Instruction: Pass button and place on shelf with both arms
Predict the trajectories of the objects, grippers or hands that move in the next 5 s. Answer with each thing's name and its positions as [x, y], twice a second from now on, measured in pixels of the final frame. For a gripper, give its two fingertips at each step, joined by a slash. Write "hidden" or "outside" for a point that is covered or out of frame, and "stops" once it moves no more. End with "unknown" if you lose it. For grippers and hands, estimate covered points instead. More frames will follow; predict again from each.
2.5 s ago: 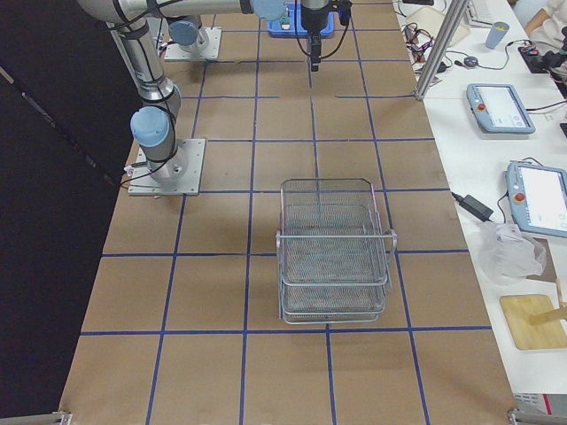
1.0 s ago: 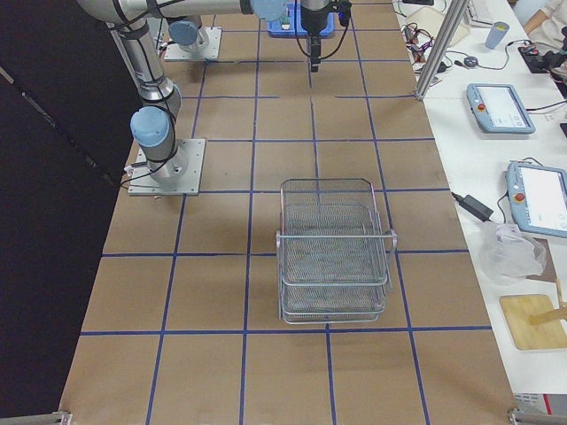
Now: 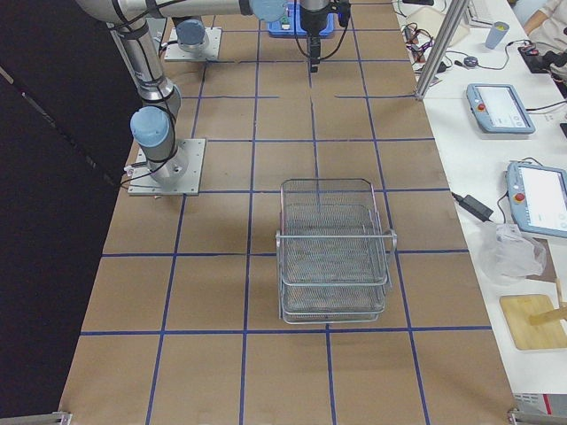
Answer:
robot's left gripper: outside outside outside outside [299, 6]/[316, 6] [298, 13]/[315, 12] [298, 18]/[314, 18] [296, 22]/[313, 22] [296, 23]/[312, 23] [298, 23]/[313, 23] [300, 25]/[311, 24]

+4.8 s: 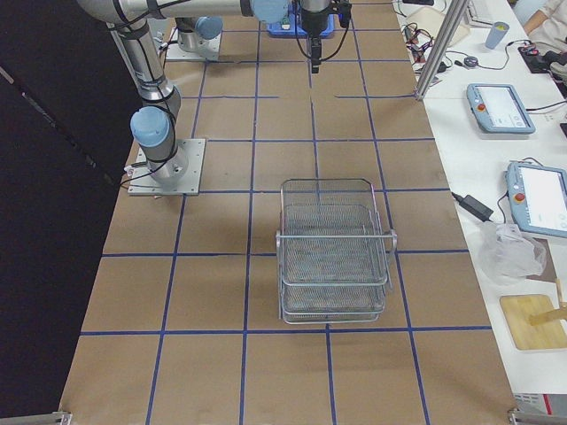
robot's left gripper: [299, 24]/[312, 24] [302, 25]/[309, 25] [304, 19]/[311, 19] [311, 15]/[319, 14] [309, 25]/[318, 25] [301, 40]/[311, 41] [296, 46]/[307, 48] [293, 53]/[303, 55] [288, 56]/[298, 57] stops
robot's right gripper: [313, 55]/[315, 72] [313, 55]/[315, 73] [313, 55]/[315, 73] [307, 61]/[313, 78] [303, 62]/[316, 78] [295, 58]/[312, 73] [276, 59]/[300, 69] [274, 55]/[300, 59] [278, 53]/[304, 55] [275, 59]/[299, 62] [276, 57]/[300, 61]

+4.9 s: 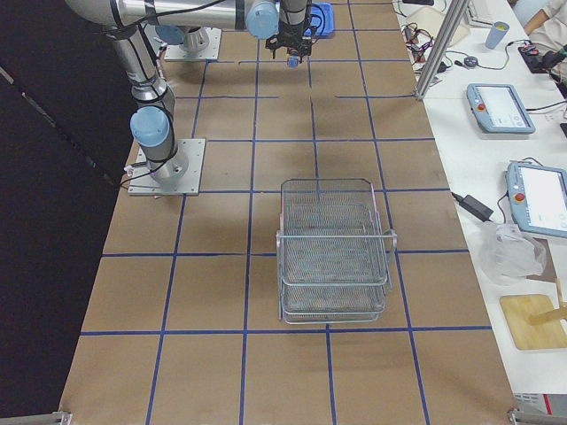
red and blue push button: [293, 58] [293, 58] [292, 58] [292, 58] [291, 57] [291, 56] [299, 94] [307, 141] [316, 186] [322, 195] [326, 201]
robot's left gripper: [288, 55]/[299, 57] [288, 55]/[299, 57] [288, 54]/[299, 56] [288, 54]/[299, 55] [289, 53]/[300, 54] [286, 46]/[308, 48] [303, 35]/[324, 33] [307, 19]/[327, 19] outside outside outside
robot's right gripper: [275, 58]/[299, 62] [278, 59]/[302, 62] [278, 61]/[302, 64] [284, 63]/[297, 64] [286, 61]/[297, 63] [286, 63]/[297, 64] [294, 83]/[305, 84] [302, 134]/[314, 135] [309, 193]/[322, 194] [318, 209]/[331, 210] [313, 203]/[338, 205]

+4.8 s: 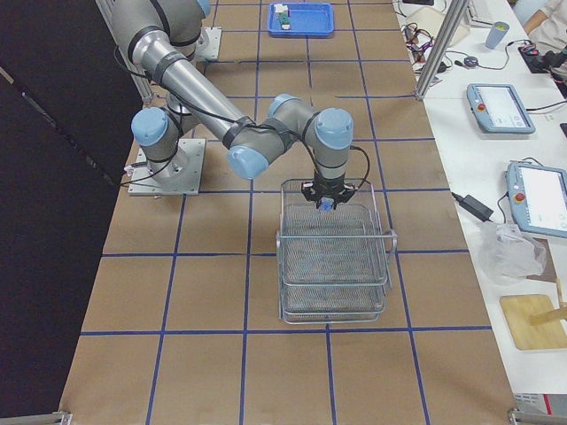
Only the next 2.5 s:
robot's right gripper: [318, 206]/[333, 207] [309, 200]/[340, 202] [306, 164]/[336, 169] [313, 112]/[340, 120] [310, 71]/[331, 83] [311, 58]/[321, 75]

